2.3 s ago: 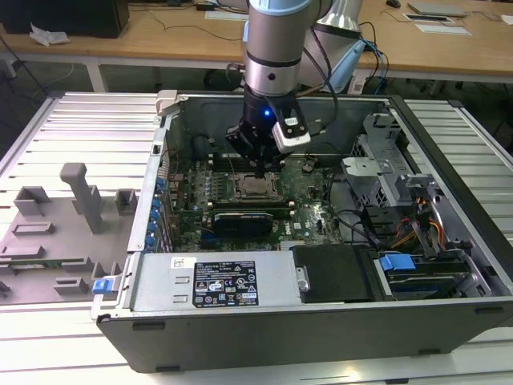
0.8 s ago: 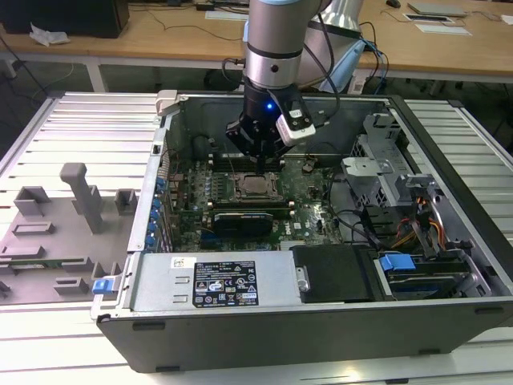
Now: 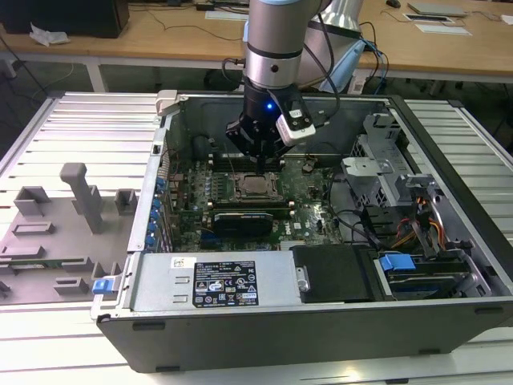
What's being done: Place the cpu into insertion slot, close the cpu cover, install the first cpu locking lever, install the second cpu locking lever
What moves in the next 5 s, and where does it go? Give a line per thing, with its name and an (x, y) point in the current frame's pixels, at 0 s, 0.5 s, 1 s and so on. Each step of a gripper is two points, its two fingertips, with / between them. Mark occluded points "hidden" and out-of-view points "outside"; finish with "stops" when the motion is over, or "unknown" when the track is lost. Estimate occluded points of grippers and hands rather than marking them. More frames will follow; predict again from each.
gripper: (260, 171)/(260, 171) (260, 171)/(260, 171) (258, 171)/(257, 171) (247, 171)/(247, 171) (234, 171)/(234, 171) (225, 171)/(225, 171) (221, 168)/(221, 168) (220, 163)/(219, 163) (220, 160)/(219, 160) (220, 158)/(219, 158) (220, 156)/(219, 156)

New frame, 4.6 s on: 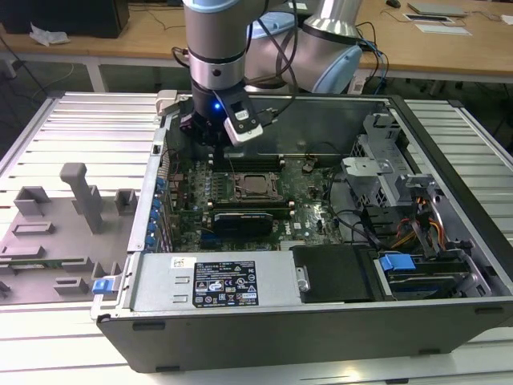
metal cpu locking lever: (232, 164) (232, 164) (232, 164) (237, 165) (243, 165) (248, 166) stops
gripper: (220, 157)/(219, 157) (220, 155)/(220, 155) (223, 153)/(223, 153) (238, 154)/(237, 154) (245, 154)/(245, 154) (250, 154)/(250, 154) (262, 154)/(262, 154) (264, 154)/(263, 154) (263, 155)/(263, 155) (261, 157)/(260, 158) (259, 160)/(259, 160)

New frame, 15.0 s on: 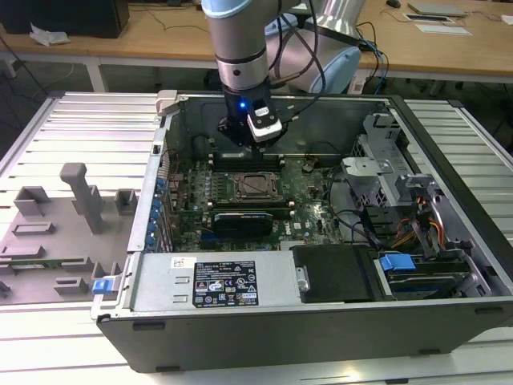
gripper: (258, 159)/(258, 159) (253, 161)/(252, 161) (252, 163)/(252, 163) (253, 169)/(252, 169) (253, 174)/(253, 174) (254, 176)/(253, 176) (256, 177)/(255, 177) (256, 182)/(256, 182) (256, 180)/(256, 180) (257, 173)/(257, 173) (257, 173)/(257, 173)

